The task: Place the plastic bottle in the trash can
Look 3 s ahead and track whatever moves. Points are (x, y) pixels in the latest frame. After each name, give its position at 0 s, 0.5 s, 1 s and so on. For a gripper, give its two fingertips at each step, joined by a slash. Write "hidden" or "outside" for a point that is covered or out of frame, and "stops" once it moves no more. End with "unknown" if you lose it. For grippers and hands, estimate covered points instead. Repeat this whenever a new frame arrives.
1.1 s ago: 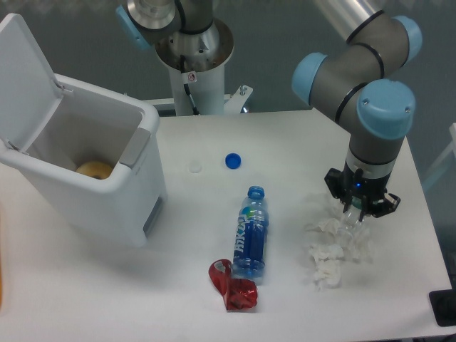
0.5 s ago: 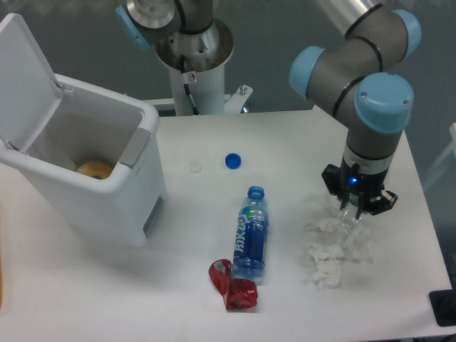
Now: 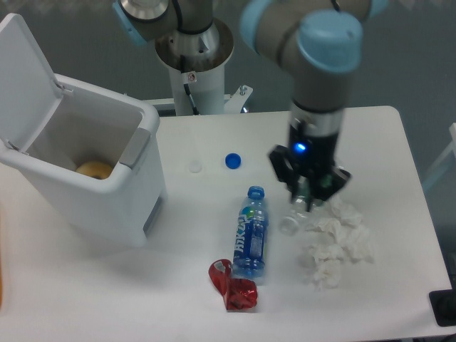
clear plastic bottle with green label: (305, 190) (221, 161) (140, 132) (85, 130) (70, 135) hidden hidden
gripper: (306, 204)/(297, 200) (213, 179)/(204, 176) (134, 127)/(121, 123) (68, 134)/(49, 126) (78, 147)/(27, 123) (73, 145)/(22, 120) (220, 183)/(170, 170)

